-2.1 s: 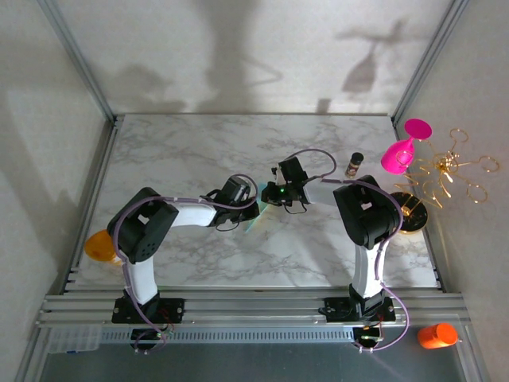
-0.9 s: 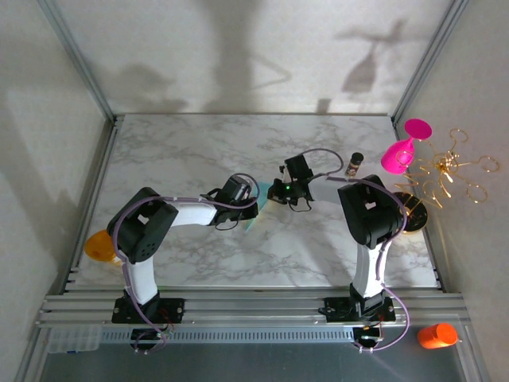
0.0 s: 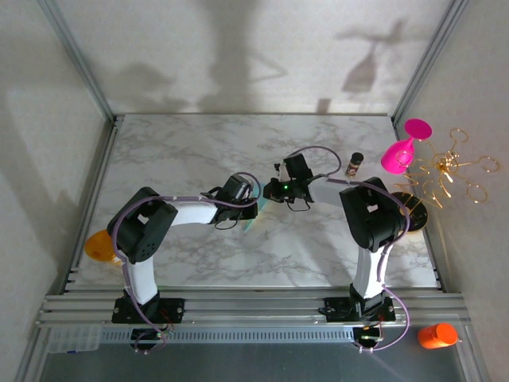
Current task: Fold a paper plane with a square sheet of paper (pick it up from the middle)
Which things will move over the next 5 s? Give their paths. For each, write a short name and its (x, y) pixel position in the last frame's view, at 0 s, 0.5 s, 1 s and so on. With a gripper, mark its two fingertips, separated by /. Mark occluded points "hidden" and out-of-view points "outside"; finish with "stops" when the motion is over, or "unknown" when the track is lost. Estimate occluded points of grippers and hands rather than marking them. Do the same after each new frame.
light blue paper plane: (262, 201) (262, 200) (261, 200) (261, 201) (261, 201) (260, 202) (256, 203) (244, 200) (233, 197) (238, 202) (243, 206)
robot's left gripper: (254, 211)/(255, 211) (254, 211)/(255, 211) (254, 211)/(254, 211) (225, 185)/(239, 181) (178, 196)/(200, 183) (178, 197)/(199, 184) (179, 199)/(200, 186) (173, 198)/(194, 184) (179, 200)/(194, 185) (209, 209)/(217, 201) (226, 209)/(230, 205)
robot's right gripper: (264, 195)/(264, 195) (273, 188)/(274, 189) (285, 177)/(287, 178) (277, 186)/(286, 190) (252, 192)/(269, 197) (256, 200)/(268, 204) (263, 201)/(266, 202) (257, 188)/(257, 189) (241, 192)/(241, 192) (247, 199)/(248, 199) (253, 204)/(253, 204)

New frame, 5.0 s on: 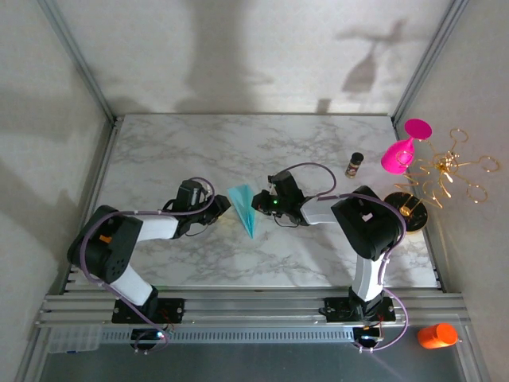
light blue paper plane: (243, 206) (246, 204) (249, 204) (254, 205) (259, 206) (260, 206) (259, 205) stops
robot's left gripper: (226, 209)/(230, 205) (228, 209)/(231, 206) (228, 210)/(232, 206) (226, 211)/(230, 207) (227, 209)/(231, 206) (241, 206)/(247, 201) (249, 203)/(256, 199) (250, 203)/(252, 202) stops
robot's right gripper: (252, 204)/(253, 204) (254, 197)/(258, 199) (259, 200)/(266, 202) (249, 197)/(257, 198) (264, 204)/(265, 204) stops

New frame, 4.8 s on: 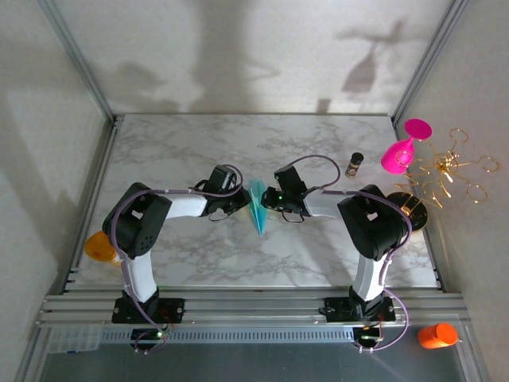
light blue paper plane: (258, 204) (256, 200) (250, 190) (246, 185) (243, 188) (243, 189) stops
robot's left gripper: (248, 201)/(250, 200) (246, 197)/(246, 197) (232, 184)/(232, 184) (231, 184)/(231, 184) (231, 188)/(231, 188) (232, 190)/(232, 190) (226, 191)/(231, 187) (234, 198)/(241, 193) (237, 199)/(241, 196) stops
robot's right gripper: (264, 201)/(266, 202) (265, 201)/(266, 201) (260, 187)/(260, 187) (259, 188)/(261, 189) (256, 189)/(260, 191) (254, 188)/(258, 190) (255, 191)/(256, 191) stops

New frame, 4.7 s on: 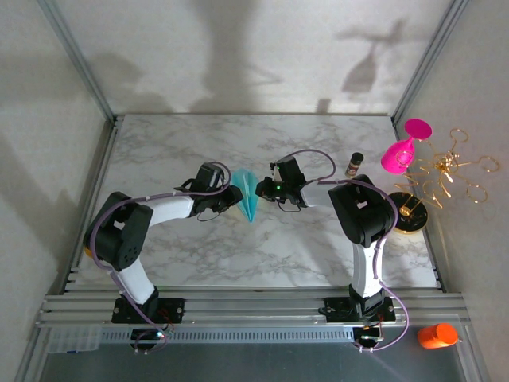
light blue paper plane: (246, 192) (246, 192) (246, 193) (247, 193) (247, 193) (247, 193) (243, 186) (241, 171) (241, 172) (242, 172) (245, 167)
robot's left gripper: (236, 201)/(241, 197) (239, 200)/(243, 197) (242, 203)/(248, 199) (245, 203)/(253, 199) (245, 203)/(250, 200) (247, 201)/(249, 200) (239, 192)/(239, 192) (239, 178)/(241, 178) (238, 181)/(242, 181) (237, 183)/(244, 182) (238, 174)/(244, 174)
robot's right gripper: (256, 192)/(257, 192) (256, 192)/(257, 192) (256, 192)/(256, 192) (254, 191)/(255, 191) (254, 190)/(255, 190) (253, 190)/(255, 190) (262, 180)/(275, 185) (274, 181)/(291, 187) stops

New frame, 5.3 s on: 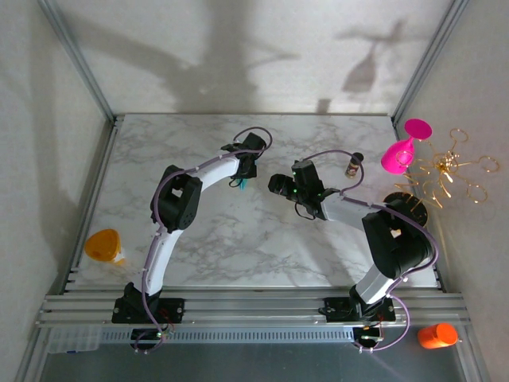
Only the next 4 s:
robot's left gripper: (239, 173)/(245, 173) (237, 170)/(247, 170) (214, 141)/(231, 137) (134, 182)/(161, 167) (116, 203)/(143, 187) (129, 190)/(156, 181) (140, 187)/(166, 180) (142, 184)/(169, 177) (142, 184)/(169, 177)
robot's right gripper: (273, 183)/(291, 189) (273, 182)/(292, 190) (280, 169)/(304, 176) (310, 173)/(338, 177) (326, 176)/(355, 177) (337, 186)/(366, 187) (340, 183)/(368, 185) stops

